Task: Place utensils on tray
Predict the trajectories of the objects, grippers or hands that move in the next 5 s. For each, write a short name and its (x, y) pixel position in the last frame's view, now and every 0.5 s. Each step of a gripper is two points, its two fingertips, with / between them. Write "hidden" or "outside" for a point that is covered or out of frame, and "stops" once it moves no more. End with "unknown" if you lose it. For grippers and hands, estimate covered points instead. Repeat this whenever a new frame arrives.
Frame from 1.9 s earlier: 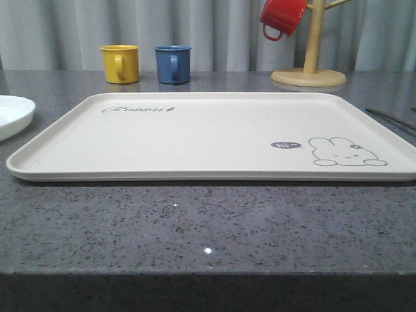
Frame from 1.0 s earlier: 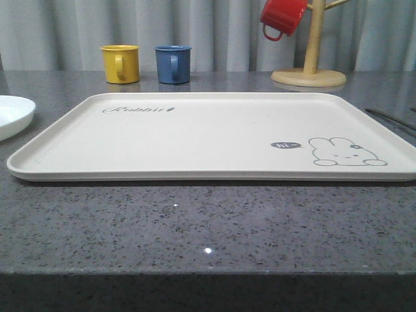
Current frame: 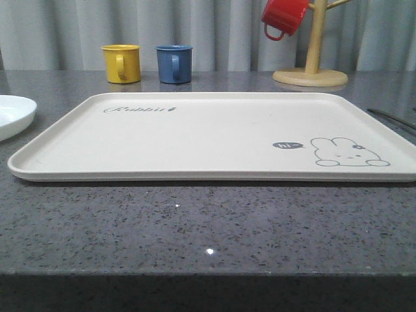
white plate: (13, 117) (13, 117) (13, 117) (13, 117) (13, 117) (16, 83) (18, 50) (49, 28) (103, 81) (136, 114) (137, 127)
robot's left gripper: outside outside outside outside outside outside outside outside (184, 82)/(185, 83) (192, 108)/(193, 108) (192, 117)/(215, 123)

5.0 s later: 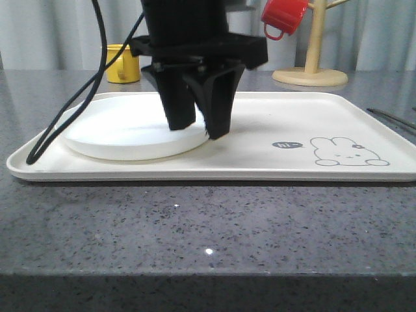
metal fork: (396, 120) (396, 120) (396, 120) (396, 120) (396, 120) (396, 120) (396, 120) (396, 120) (396, 120) (393, 109) (384, 82)
robot's left gripper: (192, 117)/(215, 123) outside outside outside outside outside stops
robot's right gripper: outside outside outside outside outside outside outside outside outside (413, 132)/outside outside

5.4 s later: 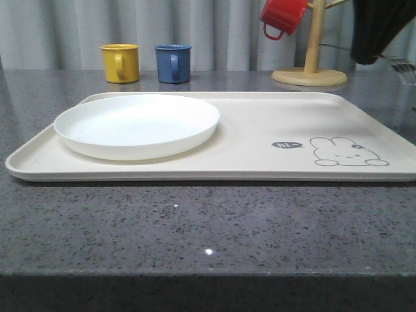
metal fork: (378, 60) (293, 108) (262, 129) (258, 131) stops
robot's right gripper: (366, 55)/(372, 55) (274, 101)/(279, 102) (260, 118)/(265, 119) (254, 118)/(270, 121) (274, 71)/(292, 72) (361, 39)/(384, 37) outside outside outside outside (350, 80)/(363, 80)

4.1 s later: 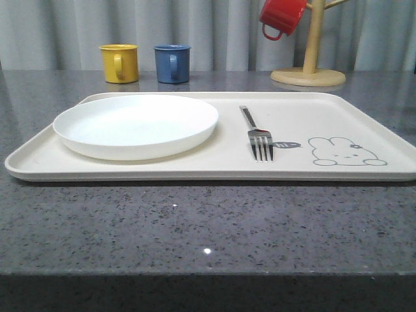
pair of metal chopsticks: hidden hidden hidden (312, 134) (306, 135) stops
robot's right gripper: outside outside (333, 91)/(346, 92) (311, 126)/(324, 127) (300, 126)/(321, 129) (343, 58)/(369, 57) outside outside outside outside outside

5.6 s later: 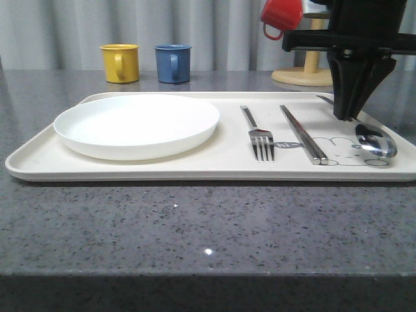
metal spoon: (361, 126) (359, 138) stops
robot's right gripper: (350, 111)/(357, 111) (340, 124)/(359, 125) (325, 30)/(357, 34) outside outside outside outside outside outside outside outside

